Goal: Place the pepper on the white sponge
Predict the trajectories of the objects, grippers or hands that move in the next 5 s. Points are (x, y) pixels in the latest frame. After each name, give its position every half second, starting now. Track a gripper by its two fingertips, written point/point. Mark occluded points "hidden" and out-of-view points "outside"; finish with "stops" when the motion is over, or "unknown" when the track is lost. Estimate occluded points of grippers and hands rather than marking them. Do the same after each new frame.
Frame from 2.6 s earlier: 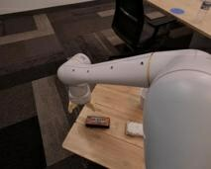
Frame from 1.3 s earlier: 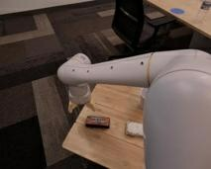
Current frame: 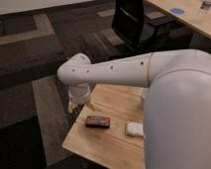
robot's right gripper: (73, 111)/(94, 109) (73, 111)/(94, 109) (73, 111)/(94, 109) (74, 110)/(94, 108) (88, 106)/(109, 106) (111, 105)/(132, 104) (117, 106)/(138, 104) (133, 104)/(155, 104) (157, 109)/(178, 102) (158, 109)/(178, 103) (161, 119)/(181, 113)

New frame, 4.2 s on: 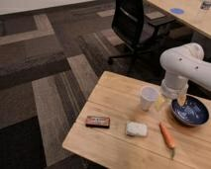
robot's right gripper: (157, 109)/(178, 102) (161, 113)/(181, 108) (160, 125)/(180, 119) (161, 132)/(179, 126) (157, 135)/(175, 128) (155, 136)/(173, 130) (164, 133)/(170, 130) (159, 127)/(164, 125) (157, 131)/(180, 122) (162, 137)/(183, 126) (161, 141)/(180, 130)

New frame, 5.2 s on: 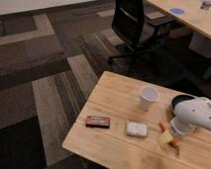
orange pepper: (170, 136) (170, 136) (170, 136) (164, 130) (155, 127) (144, 130) (140, 130) (139, 129) (140, 128) (143, 128) (145, 128)
white sponge: (136, 129) (136, 129) (136, 129) (136, 129) (136, 129) (136, 129) (136, 129) (137, 129) (139, 129) (141, 128) (143, 128)
robot's right gripper: (161, 142)/(180, 131) (160, 144)/(179, 134) (169, 140)/(173, 138) (166, 132)/(167, 131) (156, 131)/(157, 130) (145, 133)/(146, 132) (142, 130)/(143, 129) (142, 128)/(142, 127) (138, 134)/(145, 122) (135, 146)/(148, 128) (142, 136)/(154, 118)

